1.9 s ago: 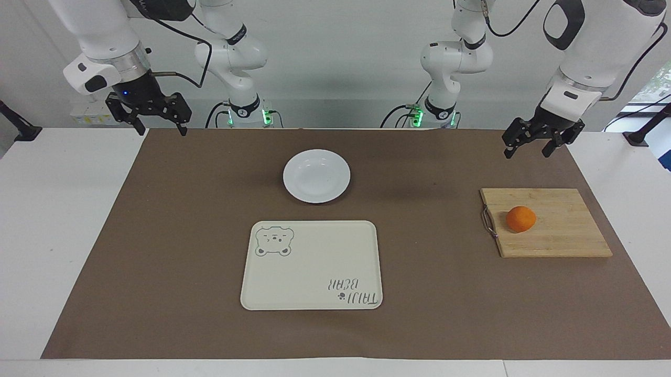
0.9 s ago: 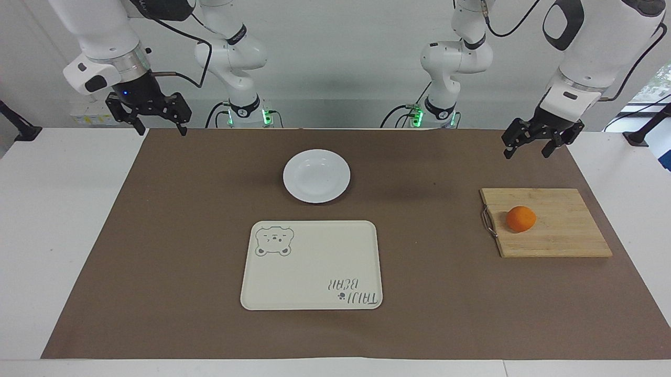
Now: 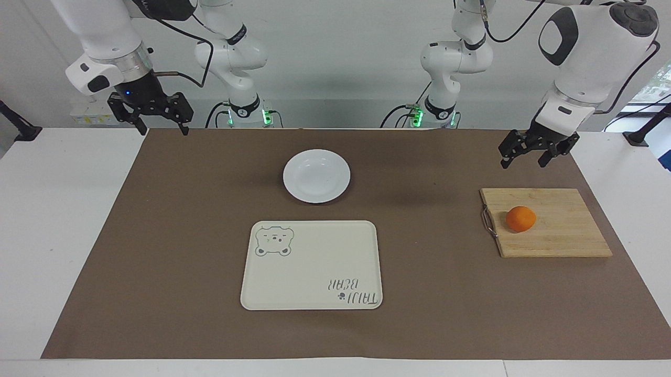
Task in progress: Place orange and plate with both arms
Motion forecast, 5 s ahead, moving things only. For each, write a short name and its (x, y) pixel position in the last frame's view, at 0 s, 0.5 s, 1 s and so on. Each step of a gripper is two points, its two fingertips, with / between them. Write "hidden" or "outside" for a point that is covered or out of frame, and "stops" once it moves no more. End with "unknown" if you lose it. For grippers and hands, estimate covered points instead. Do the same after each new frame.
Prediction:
orange: (521, 219) (521, 219) (521, 219) (521, 219) (521, 219) (523, 219) (524, 219) (528, 217) (533, 187) (511, 160) (478, 164)
robot's left gripper: (507, 167)/(542, 165) (503, 195)/(537, 192) (533, 224)/(567, 224) (520, 224)/(551, 224) (518, 218)/(548, 219) (517, 223)/(546, 223) (515, 225)/(538, 225) (523, 220)/(548, 221) (522, 191)/(550, 193) (500, 163)/(528, 164) (459, 171)/(486, 172)

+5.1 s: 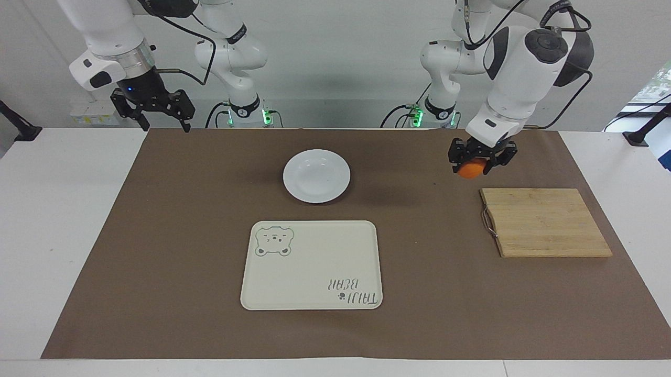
orange: (471, 165) (425, 167) (369, 174) (345, 173) (324, 178) stops
robot's left gripper: (449, 171)/(476, 172) (389, 174)/(413, 172) (345, 182)/(367, 180) (320, 181)/(341, 178) (311, 189)/(331, 184) (326, 185)/(352, 178) (379, 192)/(408, 186) (441, 196)/(475, 193) (484, 187)/(521, 187) (513, 168)/(549, 170) (509, 156)/(546, 158)
robot's right gripper: (148, 128)/(187, 129) (148, 128)/(187, 129) (149, 128)/(187, 129) (149, 127)/(187, 129) (149, 127)/(187, 129) (154, 129)/(191, 129) (192, 134)/(223, 128) (223, 155)/(247, 142) (256, 174)/(276, 160) (268, 179)/(284, 165) (281, 179)/(295, 166)

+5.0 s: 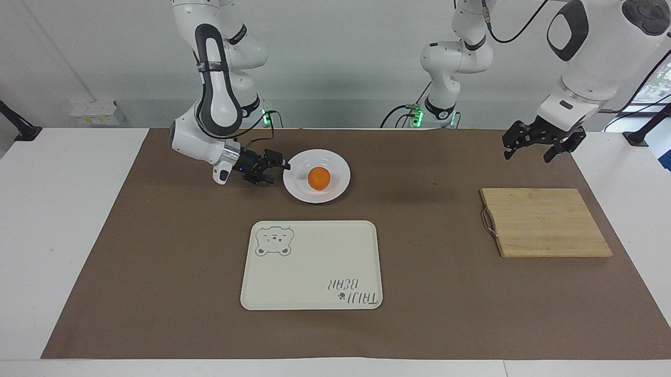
orange: (320, 178) (320, 178) (320, 178) (321, 178) (324, 179) (319, 184) (315, 208) (315, 240) (318, 266) (325, 260) (319, 256)
white plate: (317, 176) (317, 176) (317, 176) (318, 176) (321, 176) (319, 182) (316, 204) (314, 235) (317, 261) (323, 255) (318, 251)
robot's right gripper: (280, 179)/(294, 167) (284, 175)/(298, 163) (289, 173)/(297, 167) (293, 171)/(294, 171) (297, 172)/(297, 171) (292, 176)/(292, 176) (289, 195)/(290, 195) (286, 221)/(286, 221) (289, 245)/(290, 244) (295, 241)/(296, 241) (290, 238)/(290, 238)

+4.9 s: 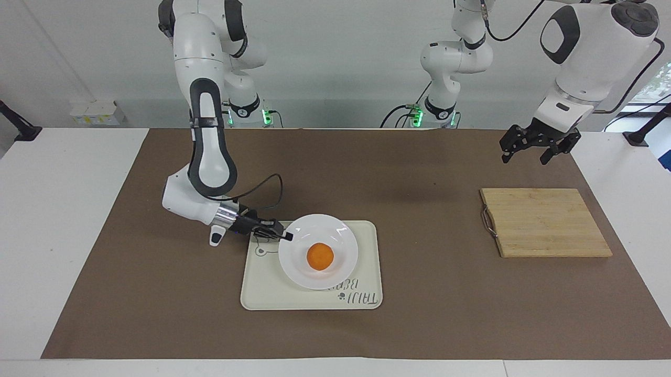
robot's right gripper: (291, 238)/(291, 238) (283, 238)/(289, 236) (260, 239)/(279, 234) (224, 229)/(252, 226) (195, 203)/(227, 202) (162, 169)/(196, 170) (152, 144)/(188, 146) (138, 112)/(177, 113) (137, 118)/(177, 119) (144, 111)/(184, 111) (144, 111)/(184, 111)

